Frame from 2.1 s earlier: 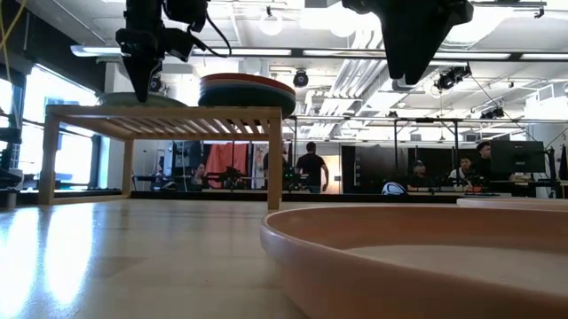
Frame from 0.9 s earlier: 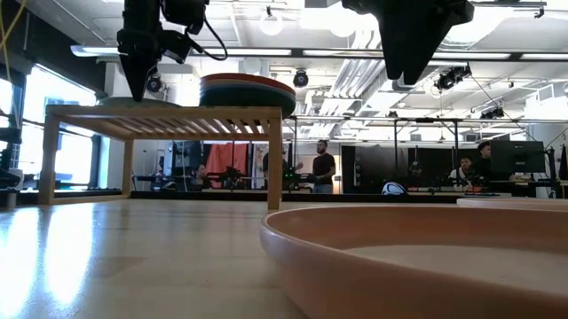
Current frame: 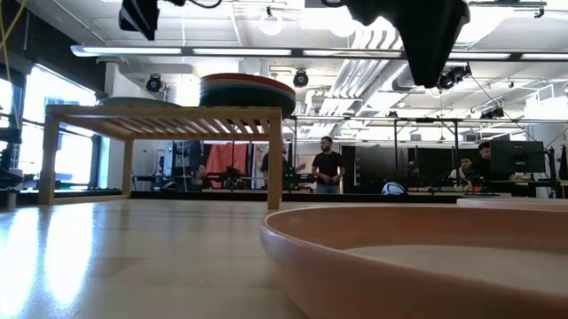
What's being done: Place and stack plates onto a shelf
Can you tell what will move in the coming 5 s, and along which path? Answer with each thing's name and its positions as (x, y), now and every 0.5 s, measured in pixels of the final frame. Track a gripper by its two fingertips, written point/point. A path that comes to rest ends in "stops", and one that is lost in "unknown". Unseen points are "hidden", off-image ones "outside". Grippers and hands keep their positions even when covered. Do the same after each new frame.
cream plate: (538, 208) (538, 208) (538, 208) (538, 208) (538, 208) (538, 208) (538, 208) (538, 208) (538, 208) (536, 206) (526, 193)
robot's left gripper: (152, 39)/(153, 31) (130, 6)/outside (106, 7)/outside (98, 9)/outside (102, 10)/outside (122, 5)/outside (133, 11)/outside (151, 16)/(153, 5) stops
robot's right gripper: (423, 88)/(431, 89) (404, 103)/(407, 104) (382, 113)/(387, 114) (401, 103)/(407, 103) (465, 68)/(473, 70) (486, 87)/(499, 94) (488, 141)/(499, 149) (505, 189)/(514, 193) (500, 218)/(508, 220) (503, 225)/(504, 225) (502, 191)/(502, 191)

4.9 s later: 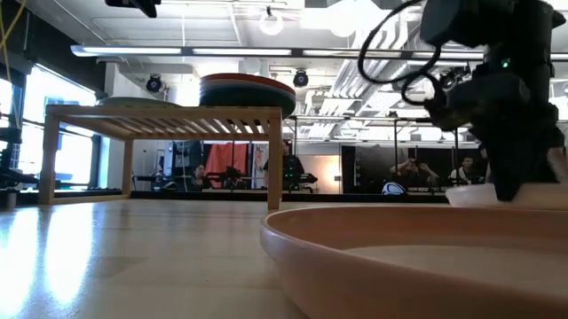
cream plate: (531, 199) (508, 167) (470, 122) (432, 77) (389, 37) (329, 24) (290, 25) (284, 29) (284, 30) (283, 29) (282, 24)
robot's left gripper: (154, 17)/(157, 7) (154, 18)/(156, 7) (152, 17)/(157, 7) (155, 20)/(160, 10) (162, 17)/(168, 6) (167, 18)/(174, 7) (180, 25)/(188, 15) (216, 37)/(224, 27) (226, 53)/(234, 44) (230, 56)/(234, 51) (232, 56)/(232, 56)
robot's right gripper: (506, 203)/(506, 203) (474, 136)/(474, 136) (452, 80)/(452, 80) (434, 18)/(434, 18) outside outside outside (324, 4)/(324, 4) (321, 3)/(321, 3) (322, 4)/(322, 4) (318, 0)/(317, 1)

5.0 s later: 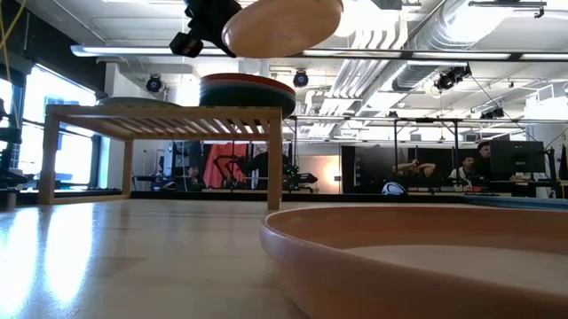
cream plate: (282, 24) (249, 37) (217, 42) (201, 58) (183, 69) (165, 79) (147, 90) (147, 92) (149, 94) (145, 101) (145, 101)
robot's left gripper: (232, 56)/(232, 56) (208, 60)/(208, 59) (179, 55)/(179, 55) (163, 61)/(163, 61) (134, 58)/(134, 58) (108, 63)/(108, 63) (104, 77)/(104, 77) (104, 87)/(105, 87) (103, 88)/(109, 87) (102, 86)/(112, 85) (107, 65)/(115, 62)
robot's right gripper: (318, 0)/(317, 1) (327, 3)/(319, 7) (333, 13)/(327, 17) (347, 35)/(341, 36) (350, 52)/(344, 55) (351, 53)/(346, 56) (355, 54)/(349, 57) (355, 54)/(349, 57) (356, 52)/(349, 56) (356, 52)/(349, 56) (360, 50)/(356, 55)

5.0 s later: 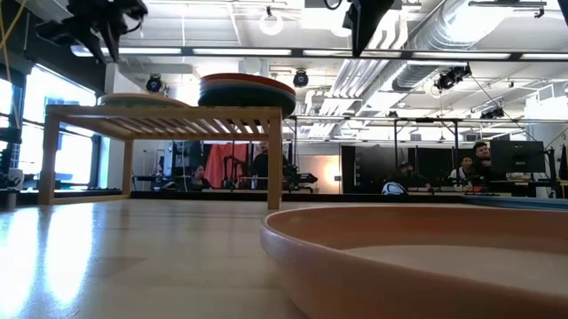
terracotta plate: (461, 264) (461, 264) (461, 264) (461, 264) (461, 264) (466, 264) (471, 263) (453, 270) (395, 162) (280, 69) (248, 47)
robot's left gripper: (107, 65)/(115, 62) (126, 39)/(130, 32) (137, 17)/(138, 7) (154, 13)/(152, 1) (140, 19)/(136, 5) (136, 19)/(131, 5) (137, 21)/(133, 7) (144, 30)/(143, 18) (157, 43)/(159, 34) (180, 34)/(183, 24) (186, 37)/(190, 28)
robot's right gripper: (360, 50)/(356, 55) (357, 27)/(356, 38) (368, 51)/(368, 65) (429, 111)/(426, 124) (497, 188)/(489, 196) (516, 232)/(510, 237) (525, 241)/(524, 243) (515, 221)/(515, 221) (405, 125)/(405, 125) (333, 65)/(333, 65) (311, 53)/(311, 53)

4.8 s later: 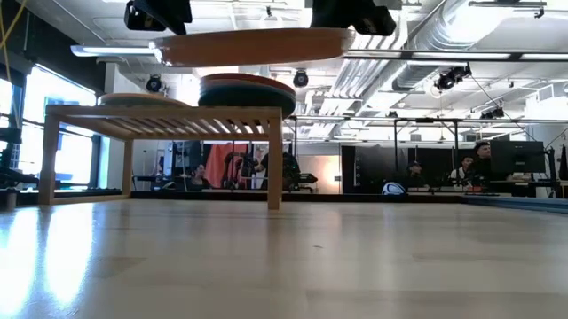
terracotta plate: (253, 47) (241, 46) (232, 37) (225, 25) (219, 19) (205, 18) (203, 24) (200, 31) (178, 42) (163, 55) (156, 76)
robot's left gripper: (183, 35)/(187, 25) (186, 38)/(191, 29) (188, 40)/(192, 31) (188, 42)/(192, 34) (188, 39)/(189, 38) (184, 44)/(184, 44) (177, 58)/(177, 57) (165, 46)/(165, 46) (138, 41)/(138, 41) (121, 49)/(121, 49) (102, 72)/(102, 72)
robot's right gripper: (313, 51)/(313, 51) (307, 55)/(307, 55) (296, 46)/(296, 46) (289, 36)/(289, 36) (289, 33)/(289, 33) (285, 33)/(293, 43) (296, 14)/(303, 25) (326, 40)/(330, 46) (334, 52)/(336, 57) stops

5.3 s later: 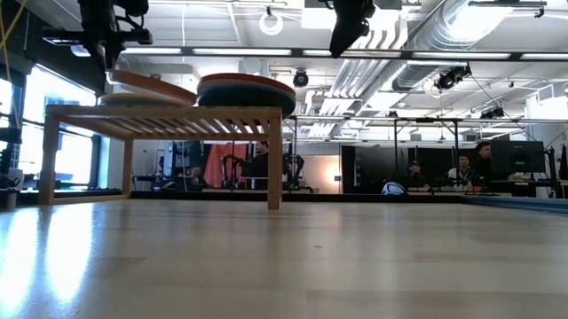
terracotta plate: (152, 89) (150, 93) (149, 97) (149, 96) (149, 97) (149, 97) (149, 97) (149, 97) (148, 98) (144, 98) (142, 98)
robot's left gripper: (109, 80)/(109, 80) (105, 84)/(106, 84) (101, 91)/(101, 91) (105, 91)/(113, 91) (96, 89)/(106, 89) (117, 86)/(125, 85) (124, 99)/(133, 98) (126, 106)/(135, 106) (113, 106)/(122, 107) (105, 107)/(114, 108) (124, 99)/(132, 98)

